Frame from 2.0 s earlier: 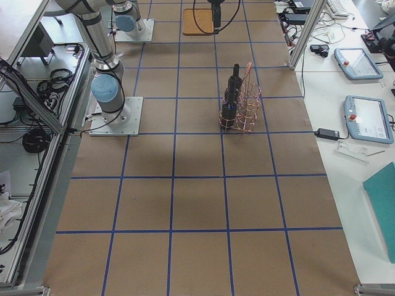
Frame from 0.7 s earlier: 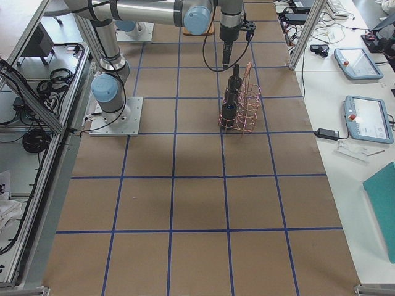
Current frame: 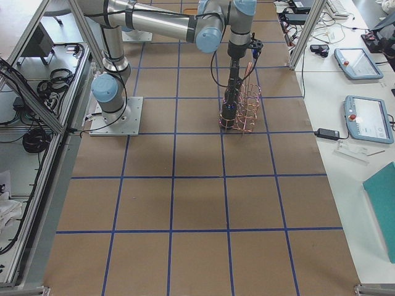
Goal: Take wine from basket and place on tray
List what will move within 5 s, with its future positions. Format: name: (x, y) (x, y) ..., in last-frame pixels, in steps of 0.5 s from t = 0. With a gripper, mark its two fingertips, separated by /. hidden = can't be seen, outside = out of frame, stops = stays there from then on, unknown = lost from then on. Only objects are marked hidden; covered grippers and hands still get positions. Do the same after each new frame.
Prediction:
dark wine bottle: (231, 100) (231, 100) (231, 100) (231, 100) (231, 100) (231, 90) (231, 70) (221, 55) (210, 39) (205, 35) (203, 37)
robot's right gripper: (234, 73)/(232, 84) (233, 80)/(232, 89) (232, 82)/(231, 90) (232, 82)/(231, 90) (231, 84)/(231, 90) (233, 82)/(233, 87) (235, 53)/(234, 58) (217, 27)/(216, 31) (209, 18)/(208, 21) (205, 21)/(204, 24) (203, 24)/(202, 28)

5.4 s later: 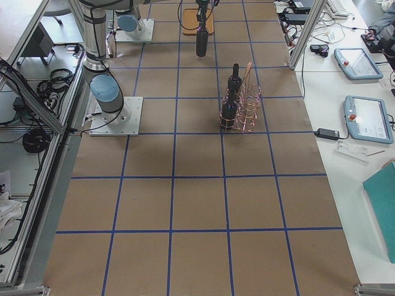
robot's left gripper: outside outside outside outside outside outside/(200, 8) (200, 13)/(199, 22) (202, 23)/(200, 30) (200, 24)/(198, 31) (198, 26)/(197, 30) (197, 27)/(196, 29)
robot's right gripper: (203, 25)/(201, 28) (202, 26)/(200, 29) (202, 26)/(199, 30) (214, 22)/(210, 32) (215, 27)/(215, 38) (211, 29)/(211, 39) (210, 32)/(210, 42) (210, 32)/(210, 43) (214, 29)/(214, 41) stops

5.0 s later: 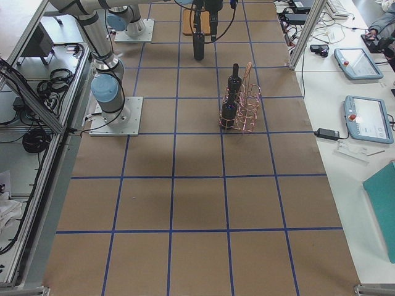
dark wine bottle: (199, 42) (202, 32) (204, 16) (206, 5) (204, 6) (202, 7) stops
robot's left gripper: (197, 27)/(196, 29) (202, 15)/(202, 18) outside outside outside outside outside outside outside outside outside

